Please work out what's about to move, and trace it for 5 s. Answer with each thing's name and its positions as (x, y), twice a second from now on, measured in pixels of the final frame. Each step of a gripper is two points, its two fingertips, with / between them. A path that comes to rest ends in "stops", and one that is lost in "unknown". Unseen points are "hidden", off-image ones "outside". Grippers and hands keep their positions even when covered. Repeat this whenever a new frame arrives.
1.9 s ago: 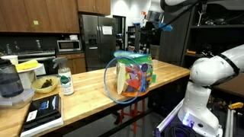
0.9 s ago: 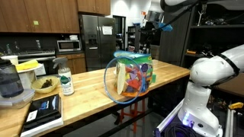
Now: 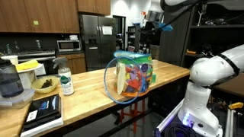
gripper: (146, 49)/(141, 50) (146, 49)/(141, 50) (146, 49)/(141, 50) (149, 45)/(145, 48) (155, 39)/(152, 41) (154, 39)/(152, 41) (154, 39)/(152, 41) (154, 39)/(152, 41) (154, 39)/(152, 41) (153, 38)/(152, 40) (152, 38)/(150, 40)

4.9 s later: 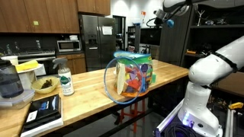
clear bag of toy blocks: (133, 74) (133, 74) (133, 74) (133, 74) (133, 74) (133, 74) (133, 74) (133, 74) (127, 73) (119, 71) (113, 70)
gripper: (152, 38)/(150, 40) (152, 38)/(150, 40) (152, 38)/(150, 40) (152, 38)/(150, 40) (148, 38)/(146, 40) (146, 47)/(145, 50) (149, 57)/(148, 59) (147, 61)/(147, 63) (138, 56)/(138, 56) (124, 51)/(124, 51) (112, 50)/(112, 50)

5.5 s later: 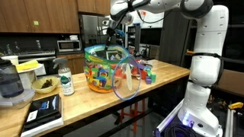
clear bag of toy blocks: (107, 70) (107, 69) (108, 70) (108, 72) (109, 75) stops
gripper: (106, 50)/(106, 50) (106, 51)/(106, 51) (110, 51)/(110, 51) (115, 53)/(115, 53) (117, 54)/(116, 54) (117, 54)/(116, 54) (117, 54)/(116, 54) (113, 52)/(111, 54) (112, 52)/(110, 55) stops

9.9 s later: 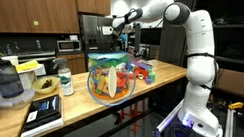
gripper: (113, 49)/(111, 52) (116, 52)/(114, 54) (121, 52)/(118, 54) (126, 51)/(122, 52) (130, 52)/(126, 54) (135, 59)/(130, 61) stops

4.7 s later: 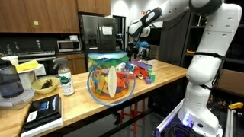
gripper: (135, 59)/(130, 61) (135, 59)/(130, 61) (135, 59)/(130, 61) (133, 58)/(129, 61) (136, 58)/(131, 61) (141, 60)/(137, 63) (143, 62)/(138, 65) (142, 63)/(138, 67) stops

